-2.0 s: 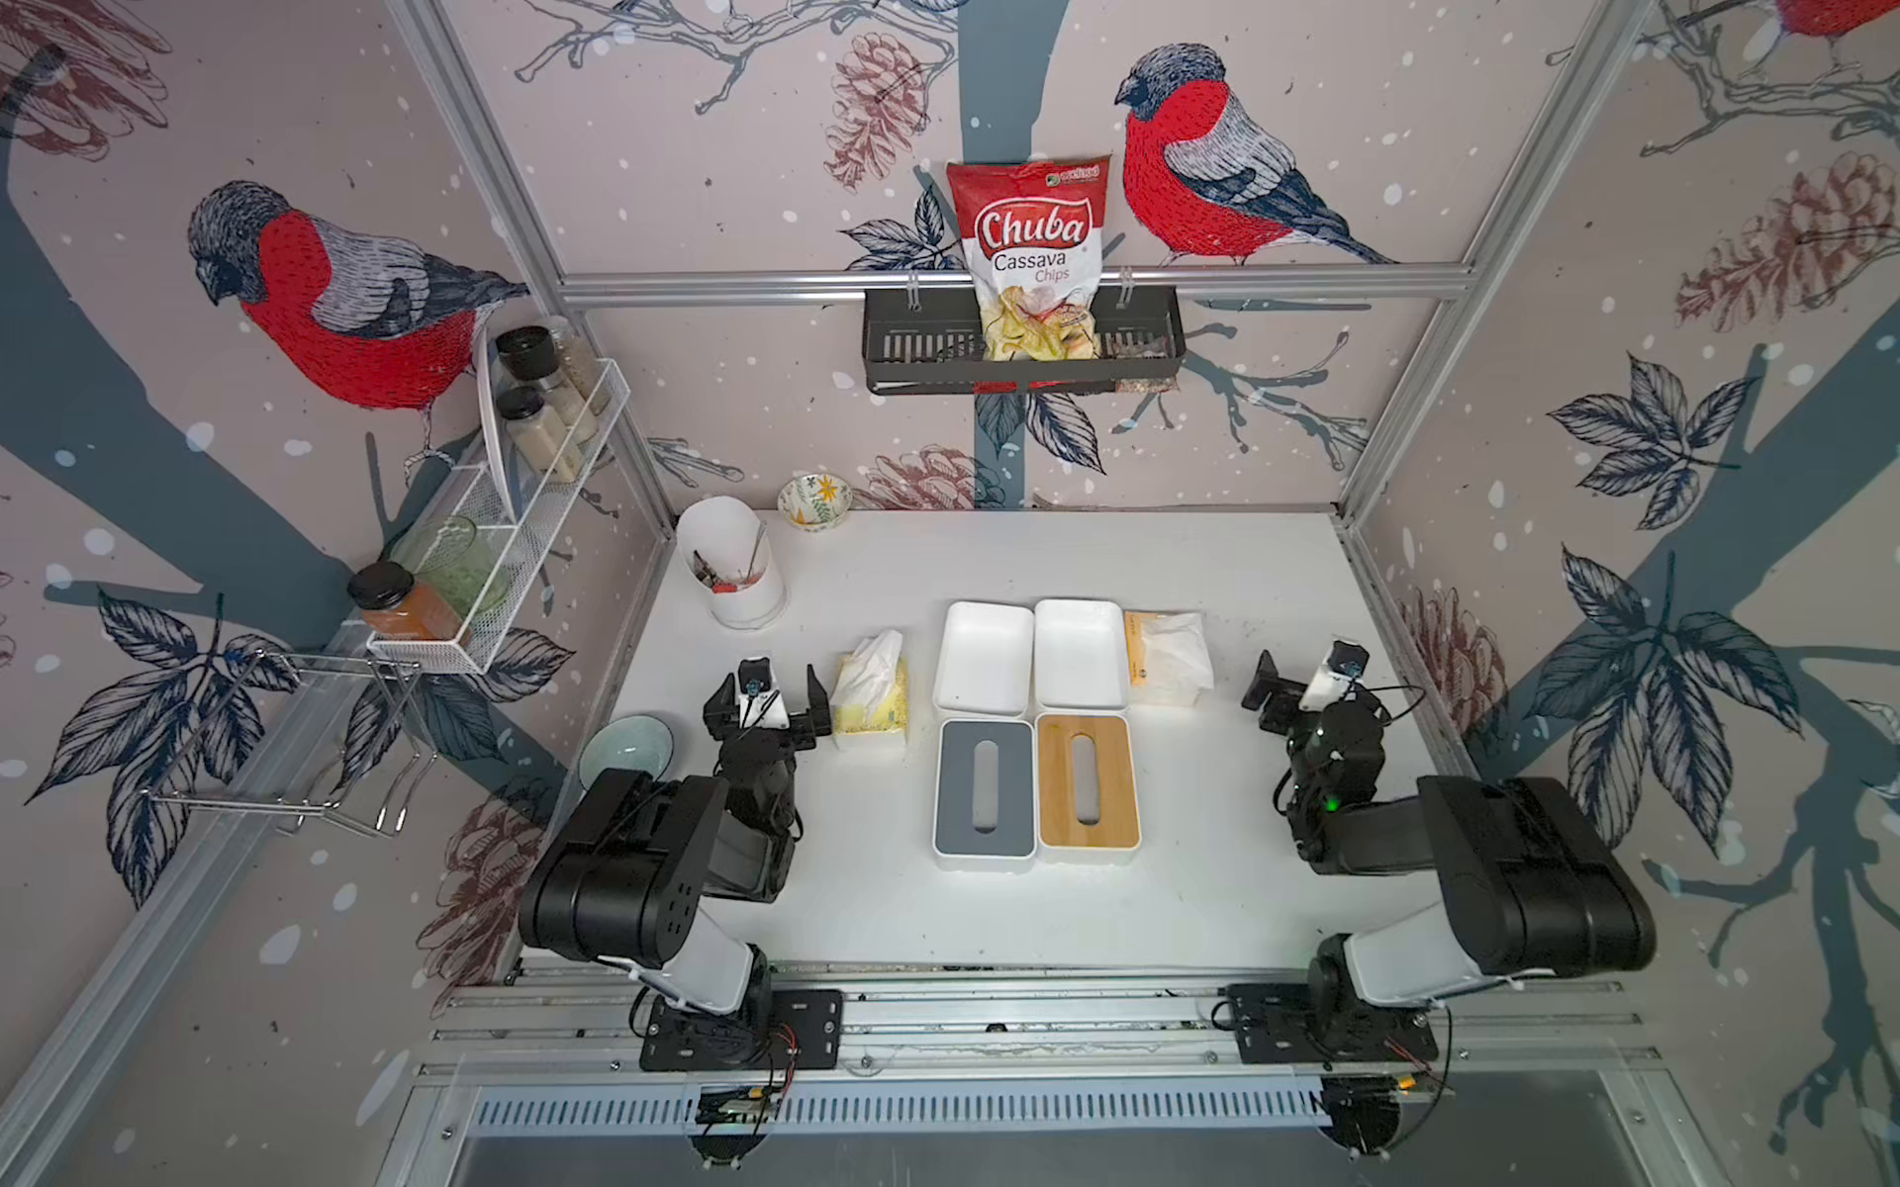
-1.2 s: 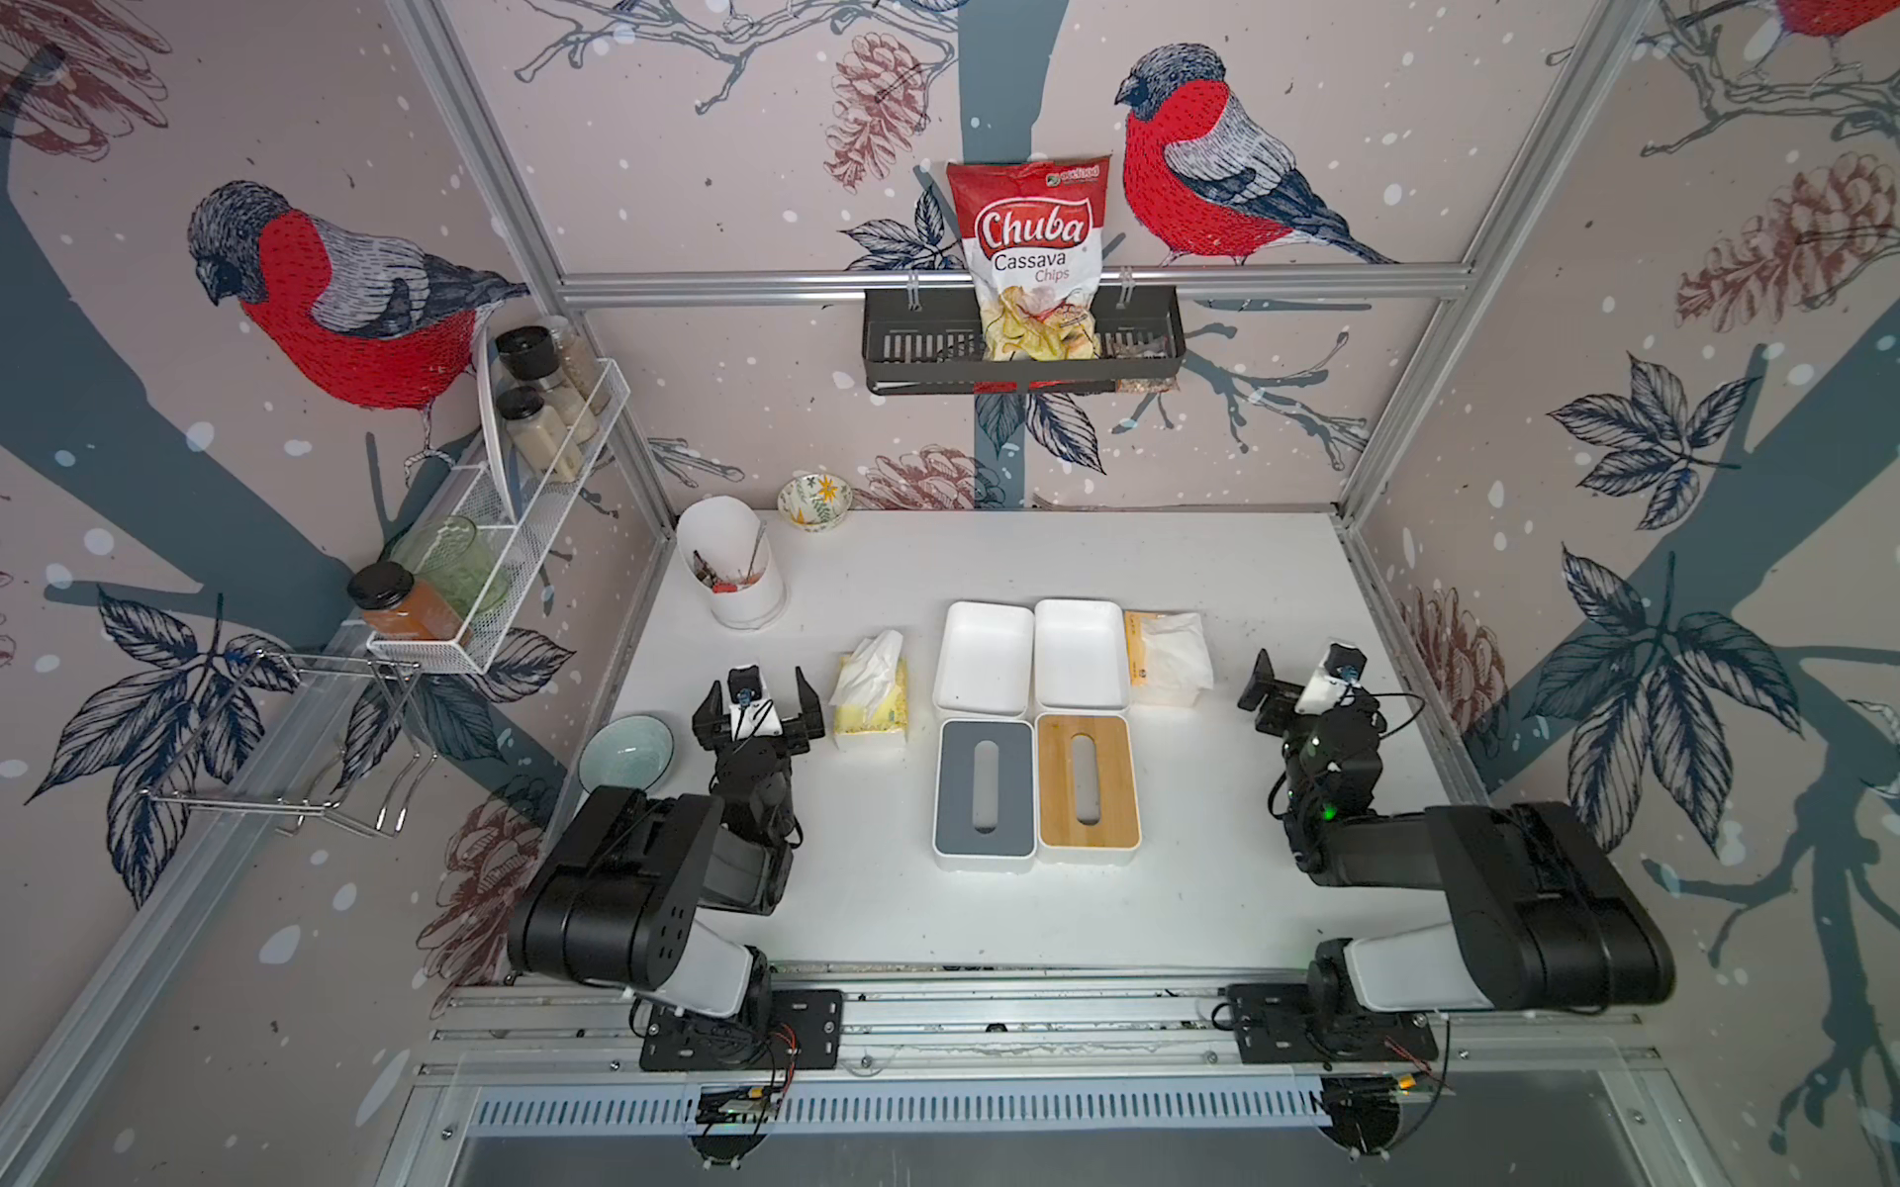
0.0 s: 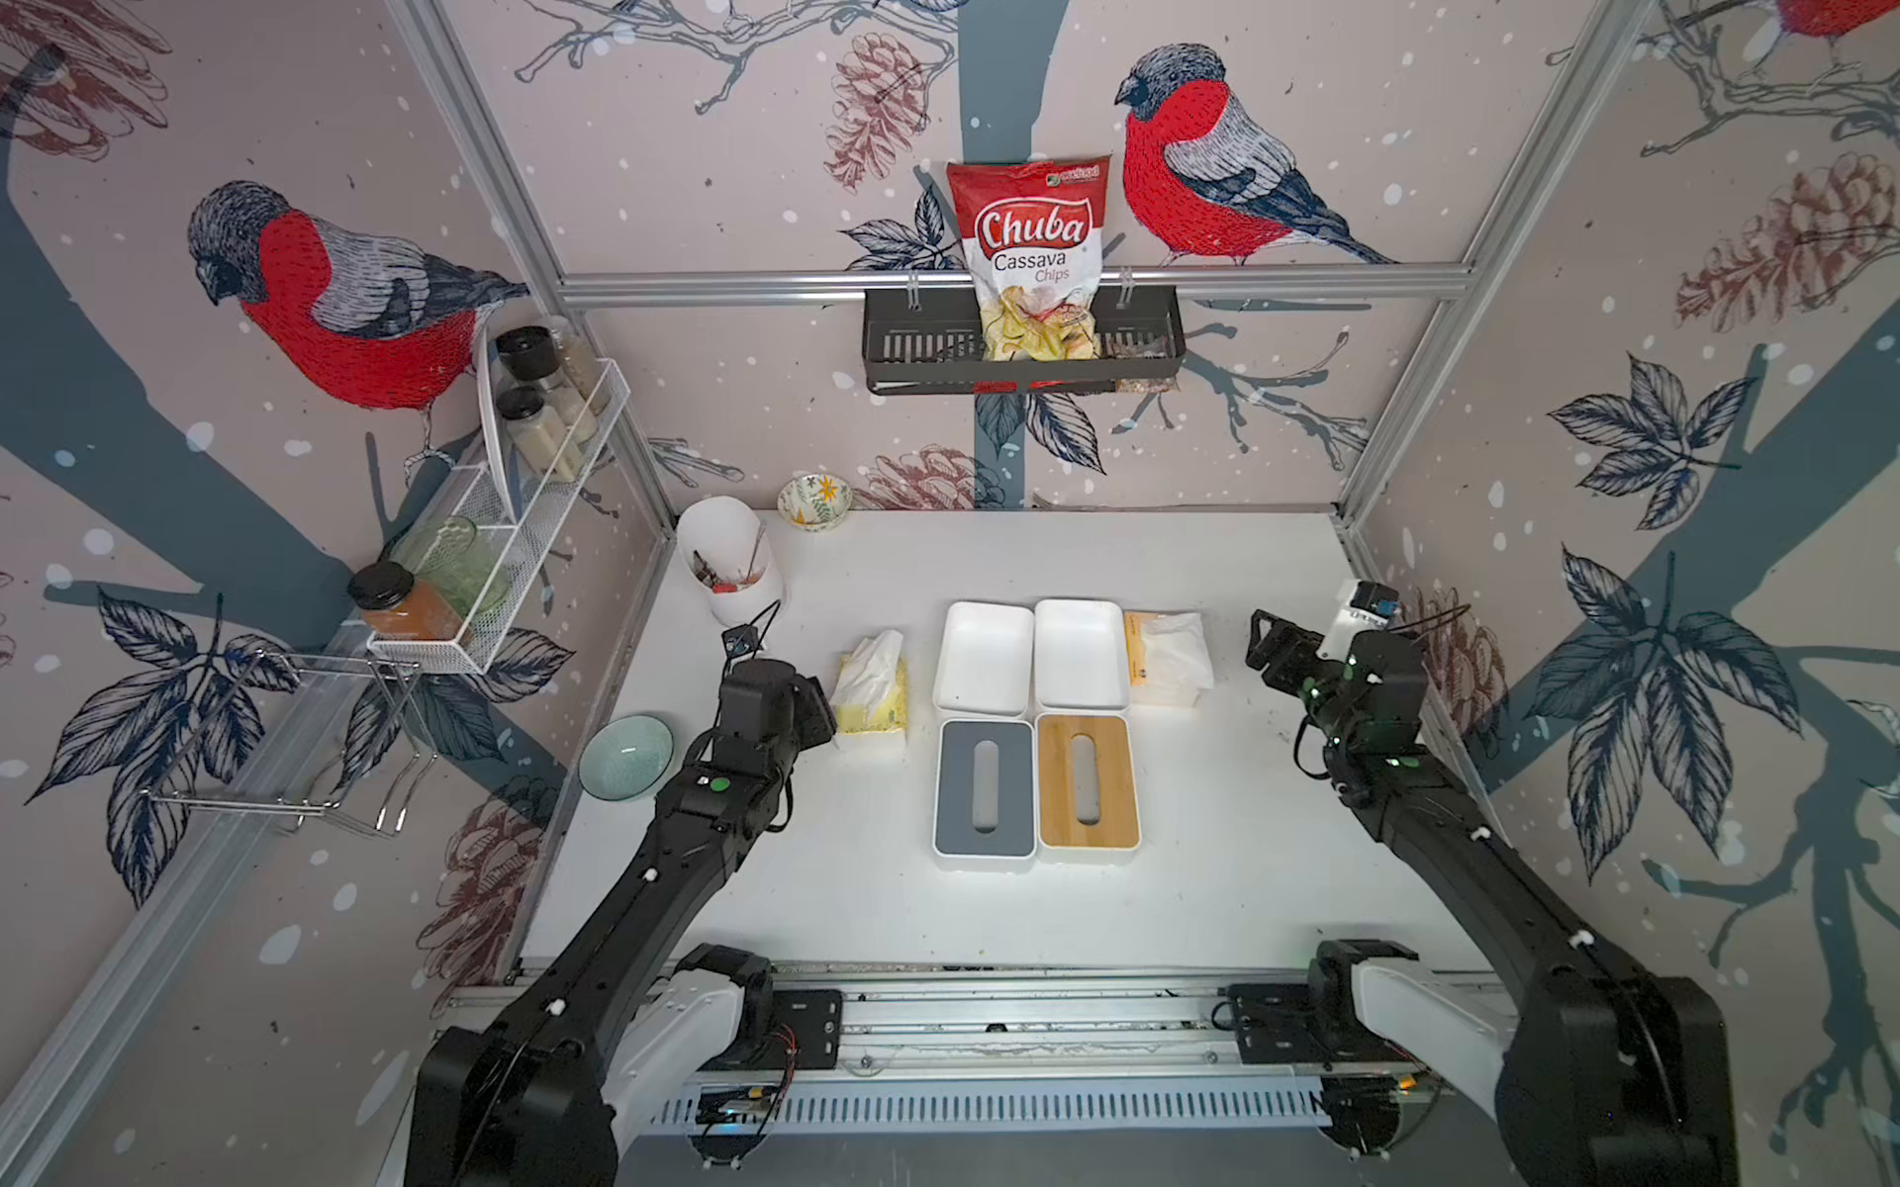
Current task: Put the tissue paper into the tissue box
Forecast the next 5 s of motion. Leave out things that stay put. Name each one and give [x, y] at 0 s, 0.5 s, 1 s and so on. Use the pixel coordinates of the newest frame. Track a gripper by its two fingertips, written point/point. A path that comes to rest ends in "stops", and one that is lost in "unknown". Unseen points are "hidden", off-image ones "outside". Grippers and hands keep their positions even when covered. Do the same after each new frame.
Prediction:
yellow tissue pack: [870, 688] [870, 688] [870, 688] [868, 688] [869, 685] [888, 664] [932, 635] [974, 621] [985, 617] stops
robot's left gripper: [771, 700]/[816, 685] [795, 701]/[828, 687] [814, 705]/[845, 693] [829, 705]/[843, 700] [832, 696]/[832, 696] [849, 663]/[849, 662] [898, 638]/[898, 638] [942, 618]/[942, 618] [954, 616]/[954, 616] [956, 620]/[957, 620] [960, 630]/[960, 630]

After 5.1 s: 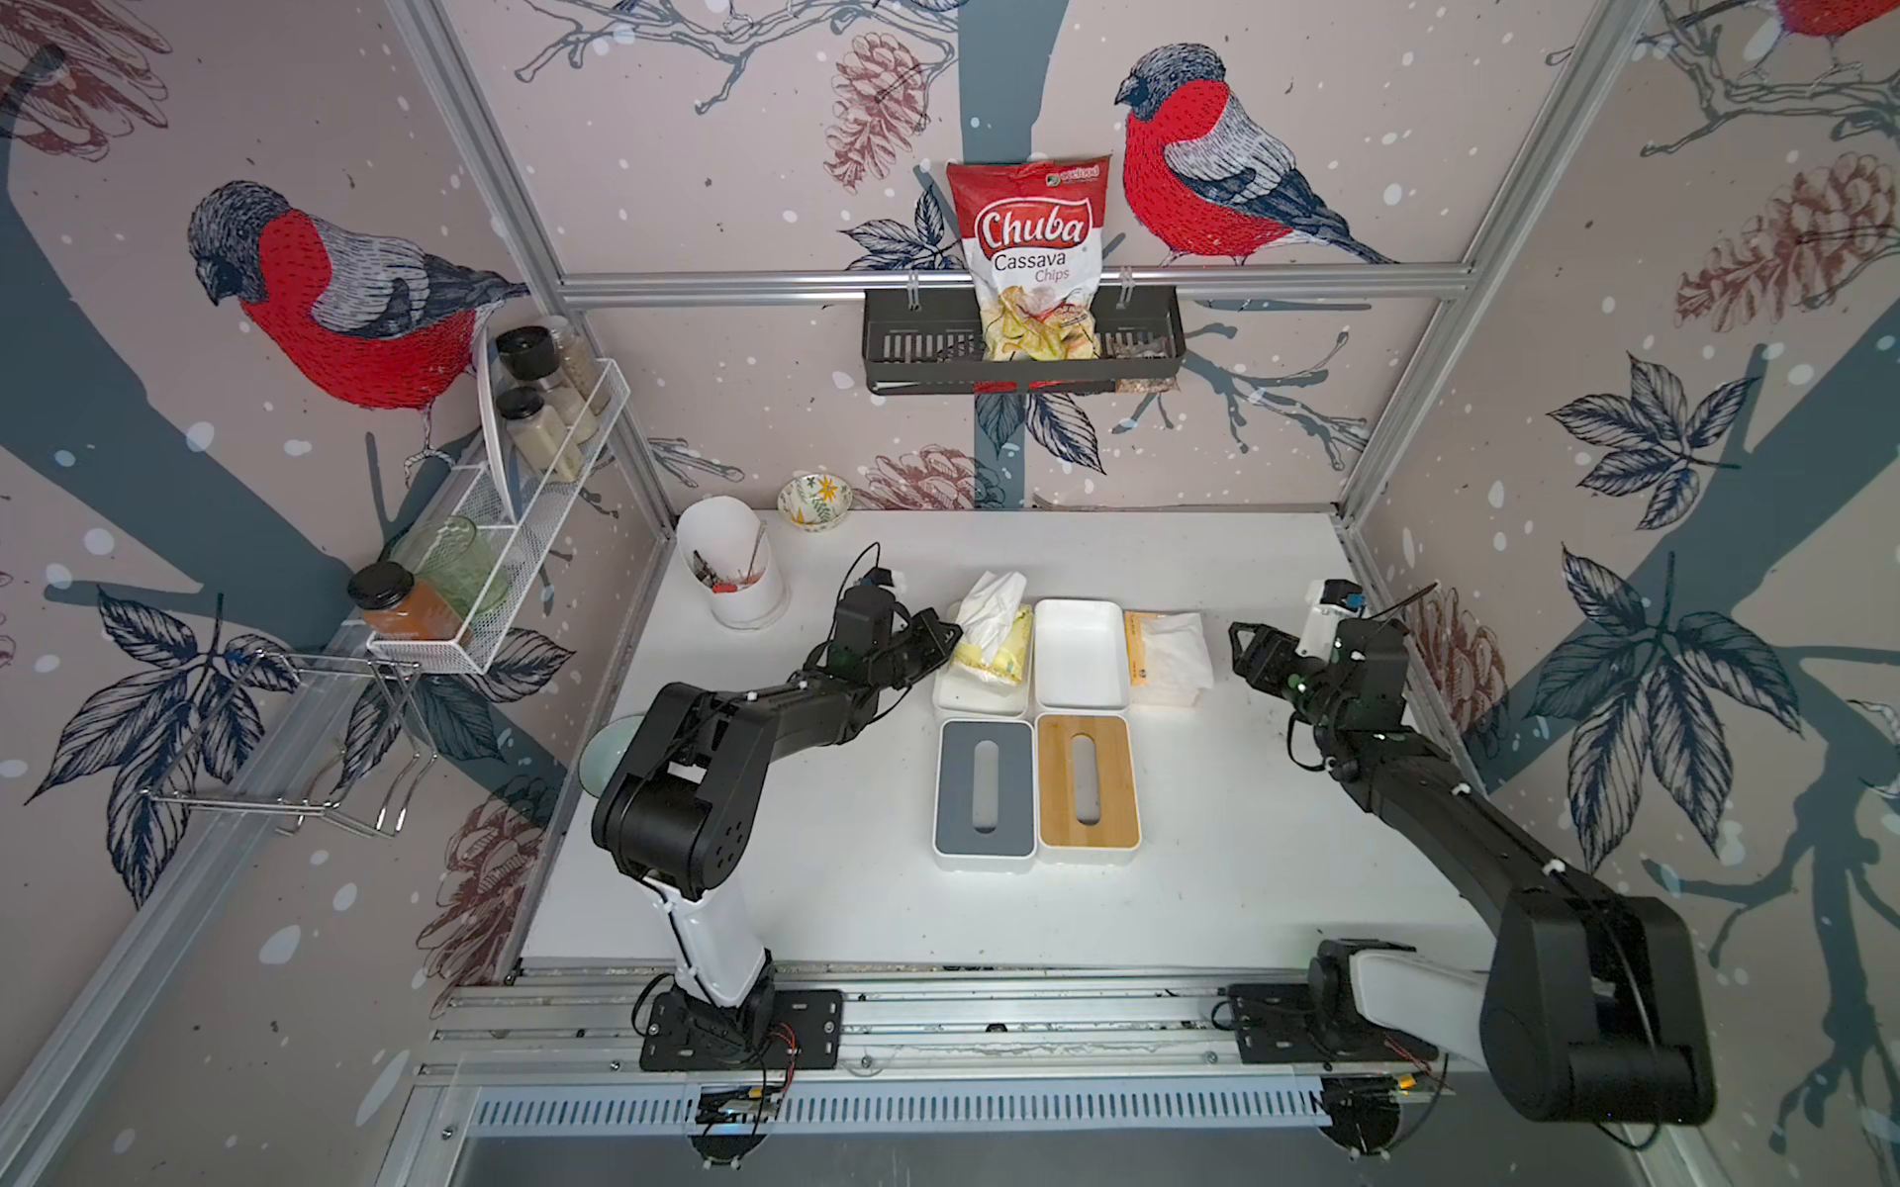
robot's left gripper: [960, 630]/[960, 630] [955, 634]/[962, 628] [949, 617]/[980, 602] [923, 612]/[961, 605] [920, 631]/[952, 632] stops
robot's right gripper: [1233, 628]/[1271, 643] [1233, 626]/[1271, 641] [1233, 625]/[1271, 640] [1216, 626]/[1255, 639] [1196, 630]/[1236, 641] [1182, 643]/[1222, 653] [1187, 657]/[1229, 666] [1216, 645]/[1255, 657] [1172, 644]/[1209, 651] [1157, 653]/[1184, 656] [1177, 650]/[1185, 651]

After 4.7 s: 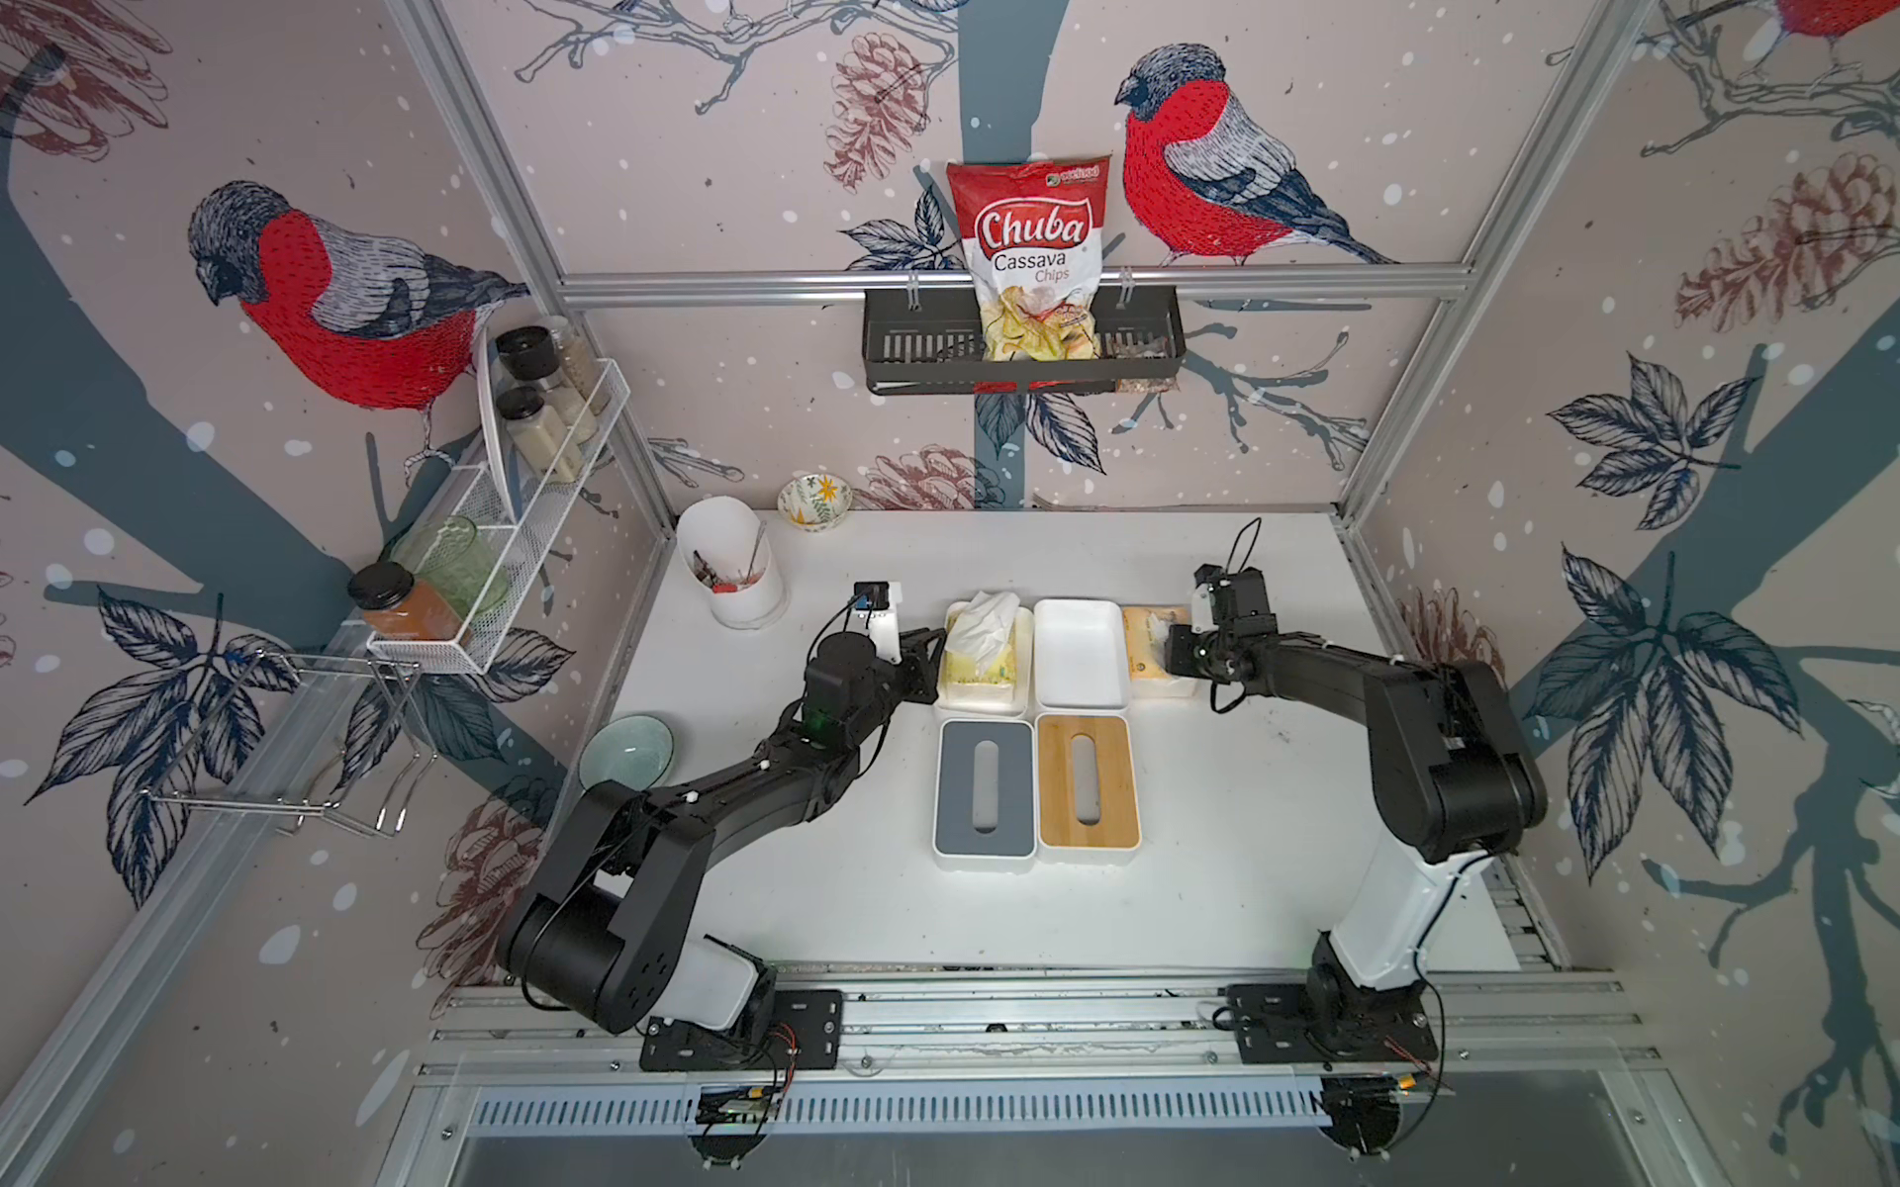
orange tissue pack: [1161, 653] [1172, 626] [1134, 613] [1091, 627] [1081, 643] stops
robot's left gripper: [930, 632]/[944, 633] [928, 630]/[942, 631] [925, 630]/[939, 631] [922, 630]/[936, 630] [922, 630]/[936, 631] [920, 633]/[934, 634] [920, 633]/[933, 633] [918, 632]/[932, 632] [903, 626]/[918, 626] [885, 655]/[904, 654] [866, 722]/[889, 721]
robot's right gripper: [1165, 651]/[1178, 653] [1190, 635]/[1198, 636] [1149, 605]/[1158, 606] [1099, 624]/[1108, 624] [1096, 639]/[1103, 640] [1087, 643]/[1104, 644] [1073, 636]/[1111, 637] [1077, 613]/[1125, 612] [1127, 637]/[1174, 637] [1173, 638]/[1216, 642] [1158, 644]/[1196, 647]

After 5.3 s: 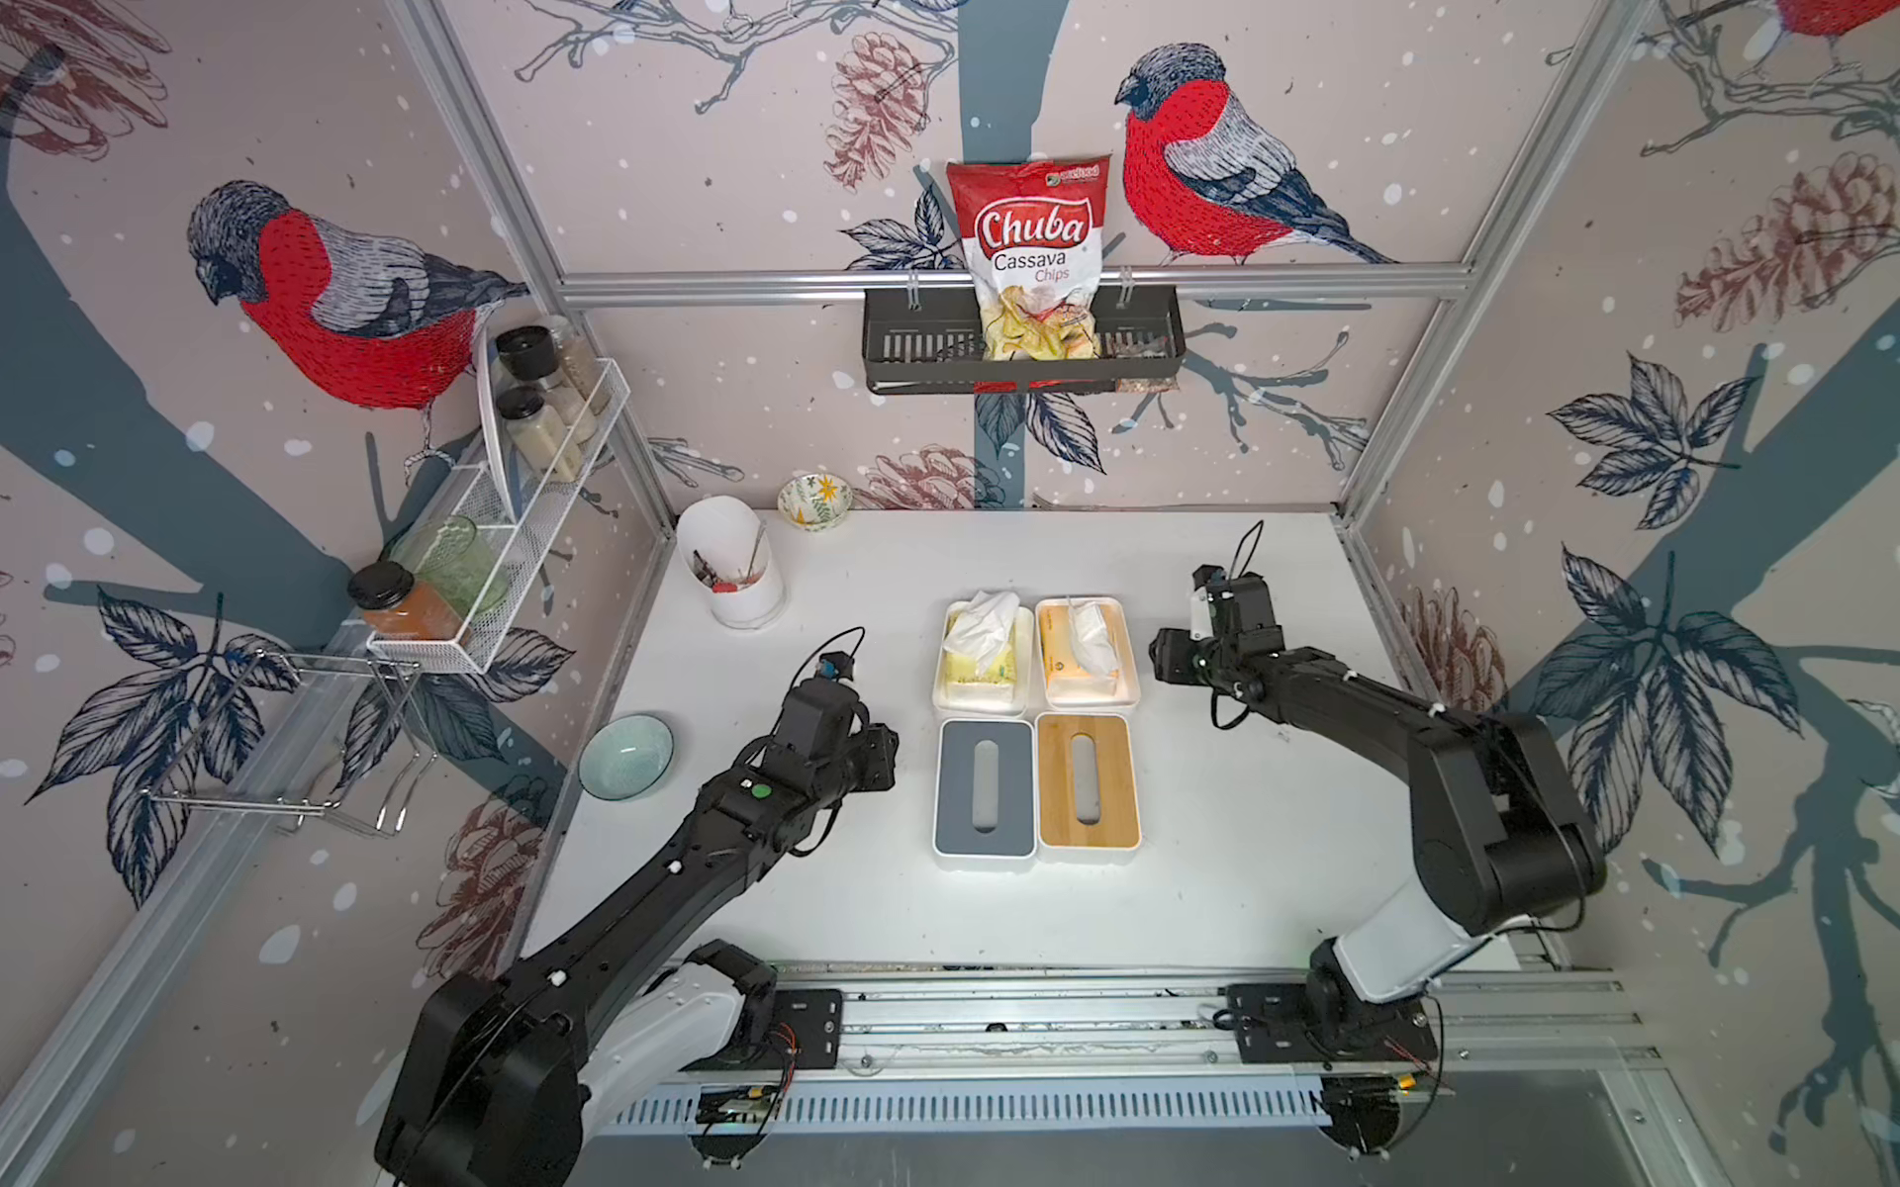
orange tissue pack: [1081, 647] [1081, 647] [1094, 646] [1145, 643] [1176, 641] stops
white tissue box base: [1084, 656] [1084, 656] [1099, 652] [1149, 649] [1179, 647] stops
wood-topped tissue box lid: [1087, 783] [1087, 783] [1087, 783] [1087, 783] [1087, 783] [1085, 783] [1087, 783] [1120, 770] [1199, 697] [1229, 633] [1206, 613]
robot's left gripper: [872, 740]/[896, 739] [877, 762]/[902, 760] [878, 758]/[902, 757] [875, 757]/[899, 755] [872, 757]/[905, 754] [888, 754]/[923, 752] [892, 755]/[927, 755] [894, 753]/[929, 754] stops
robot's right gripper: [1150, 651]/[1187, 653] [1127, 650]/[1162, 651] [1138, 656]/[1161, 656] [1202, 661]/[1224, 663] [1179, 625]/[1226, 628] [1113, 749]/[1167, 743] [1083, 772]/[1136, 767] [1130, 769]/[1166, 768] [1213, 671]/[1250, 679] [1268, 614]/[1305, 622] [1207, 604]/[1239, 605]

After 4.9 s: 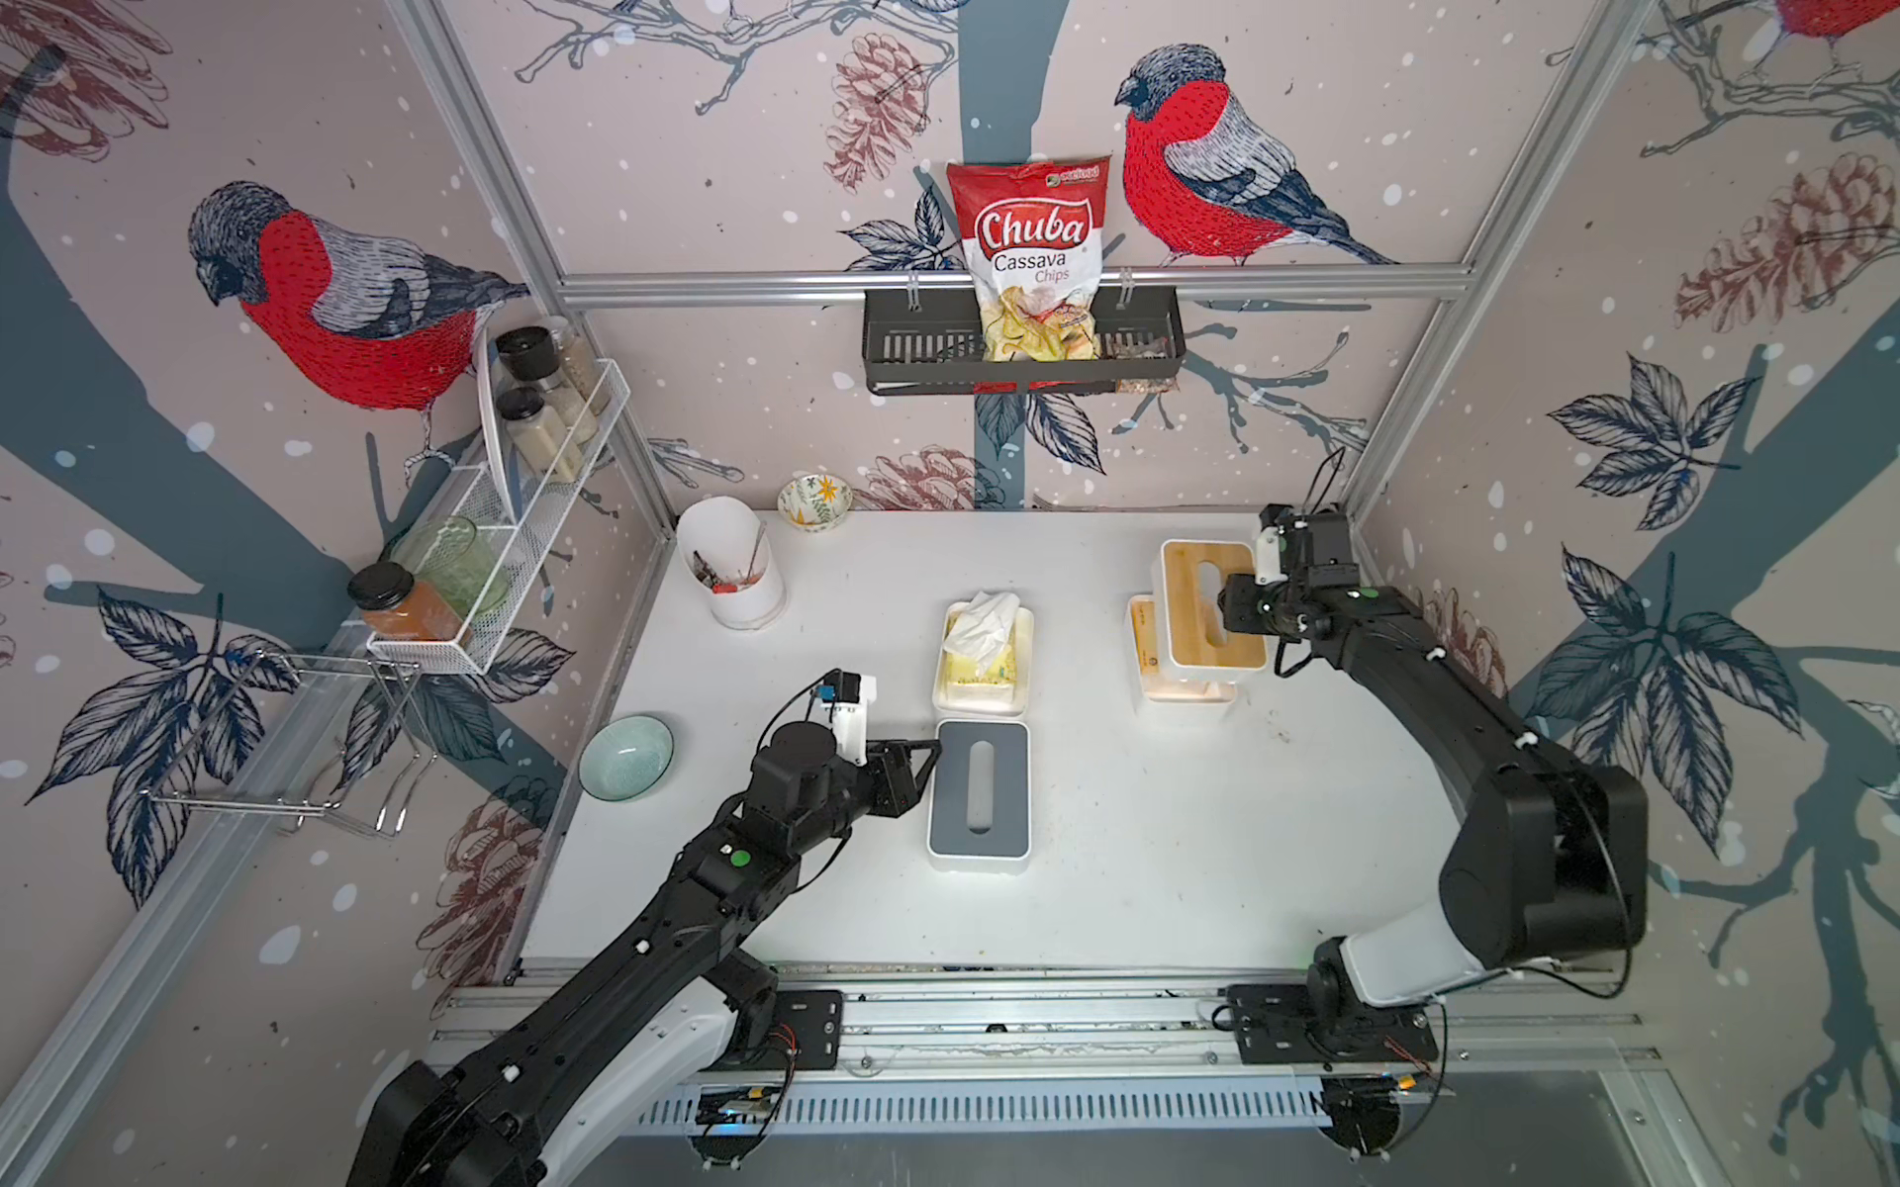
wood-topped tissue box lid: [1211, 611] [1187, 620] [1187, 629] stops
grey-topped tissue box lid: [980, 789] [980, 789] [980, 789] [980, 789] [980, 789] [981, 790] [994, 794] [1039, 786] [1096, 727] [1036, 618] [1002, 606]
robot's left gripper: [910, 744]/[939, 745] [910, 744]/[939, 745] [909, 746]/[939, 747] [910, 748]/[939, 749] [901, 752]/[932, 752] [896, 758]/[924, 757] [895, 758]/[923, 757] [901, 733]/[926, 731] [880, 625]/[900, 620] [876, 654]/[892, 650] [877, 651]/[893, 647]
robot's right gripper: [1221, 599]/[1255, 601] [1195, 609]/[1227, 608] [1197, 617]/[1230, 616] [1181, 621]/[1241, 617] [1083, 668]/[1151, 657] [993, 790]/[1060, 765] [993, 791]/[1043, 772] [1048, 776]/[1080, 767] [1105, 714]/[1139, 710] [1050, 590]/[1083, 592] [1000, 591]/[1032, 593]

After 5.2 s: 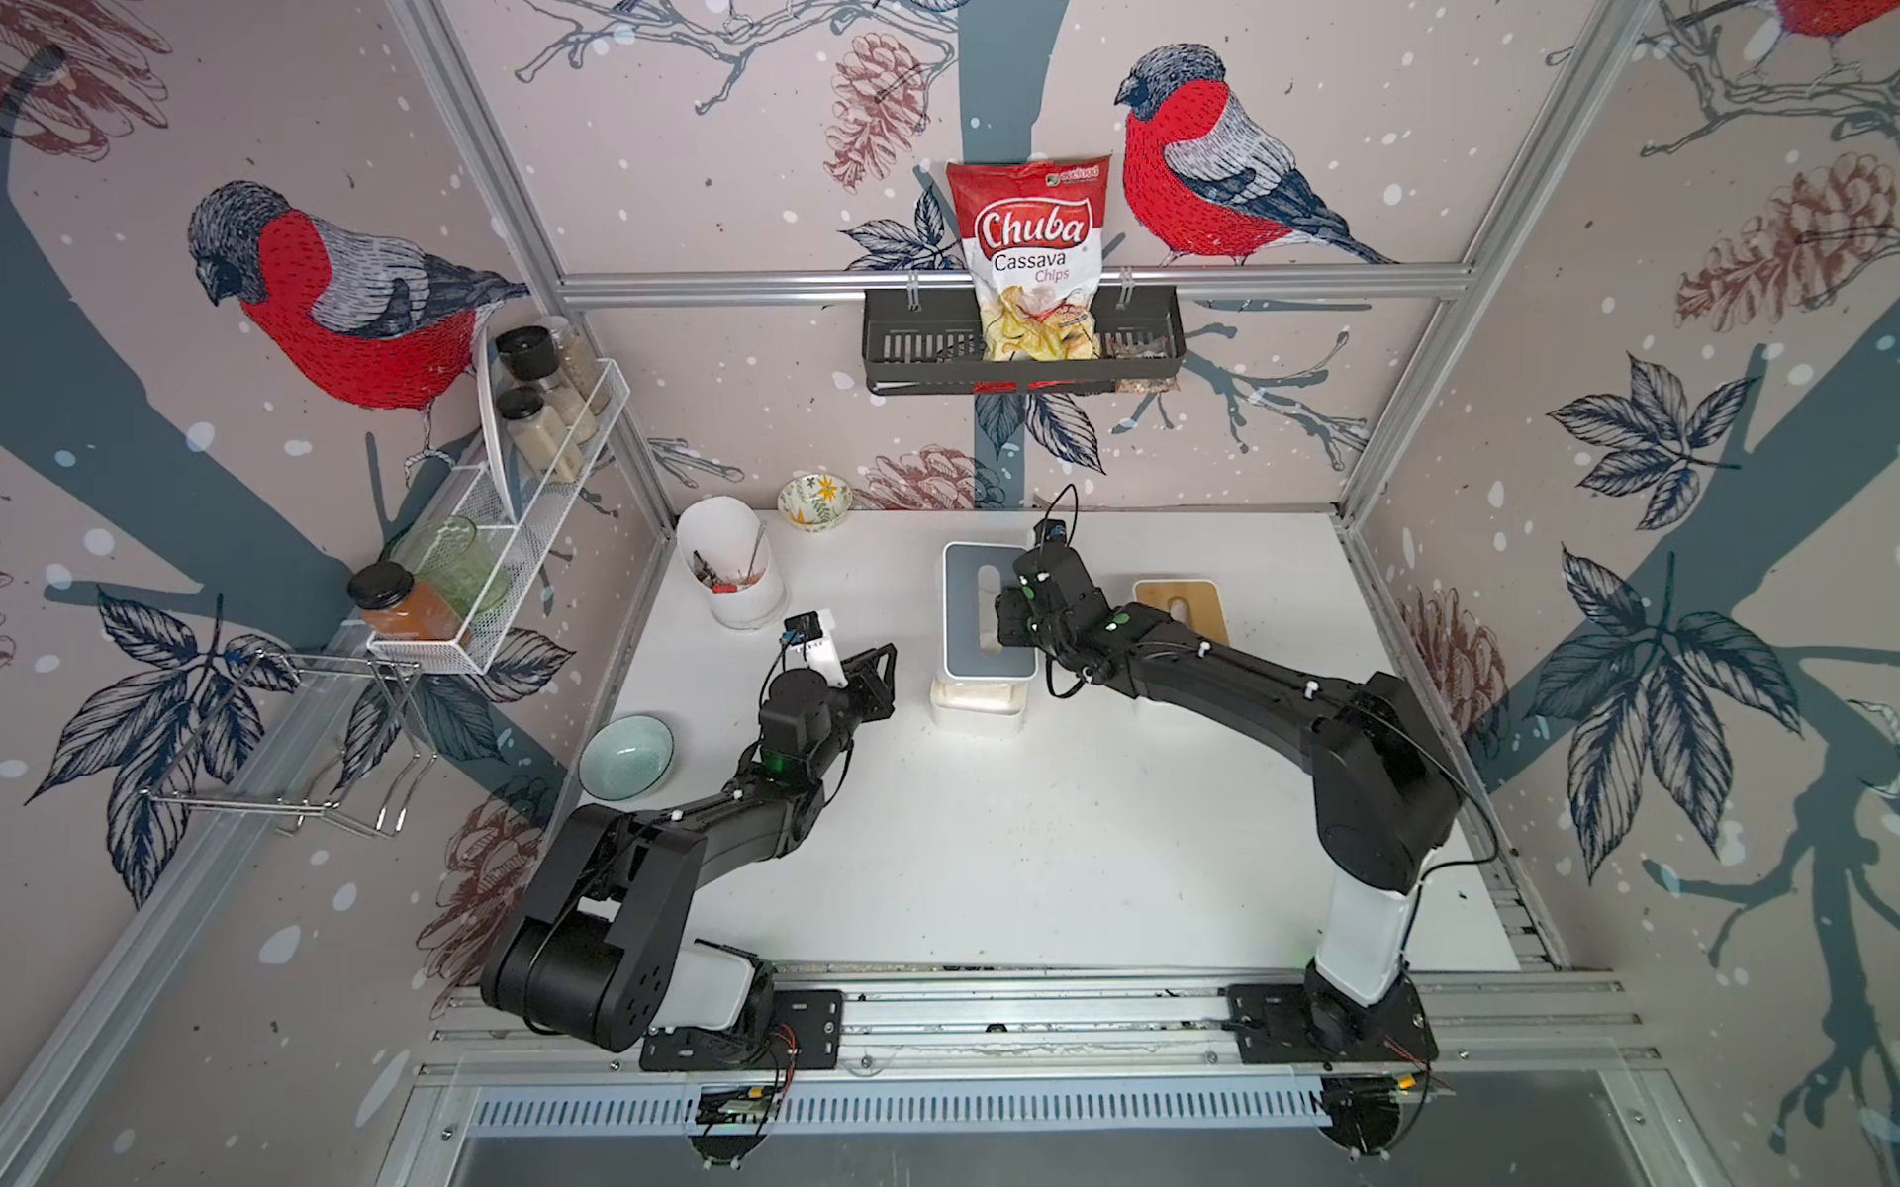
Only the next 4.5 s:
yellow tissue pack: [980, 653] [986, 656] [1003, 671] [1015, 682] [1025, 692] stops
white tissue box base: [980, 668] [986, 671] [1003, 677] [1018, 692] [1030, 706] stops
grey-topped tissue box lid: [992, 611] [992, 635] [1003, 653] [1020, 640] [1036, 621] [1029, 620] [1020, 617] [1021, 611] [1019, 623] [1026, 634]
robot's left gripper: [878, 652]/[893, 648] [876, 649]/[892, 646] [873, 650]/[888, 647] [872, 651]/[887, 648] [872, 651]/[887, 648] [873, 653]/[887, 649] [895, 662]/[908, 659] [972, 807]/[983, 806] [1027, 805]/[1038, 804] [1017, 786]/[1028, 784]
robot's right gripper: [998, 602]/[1030, 603] [1000, 621]/[1031, 622] [1012, 636]/[1043, 635] [1026, 659]/[1058, 656] [1047, 622]/[1078, 619] [1042, 611]/[1072, 607] [1028, 608]/[1055, 608] [1037, 601]/[1061, 603] [1033, 613]/[1055, 614] [1041, 626]/[1063, 629]

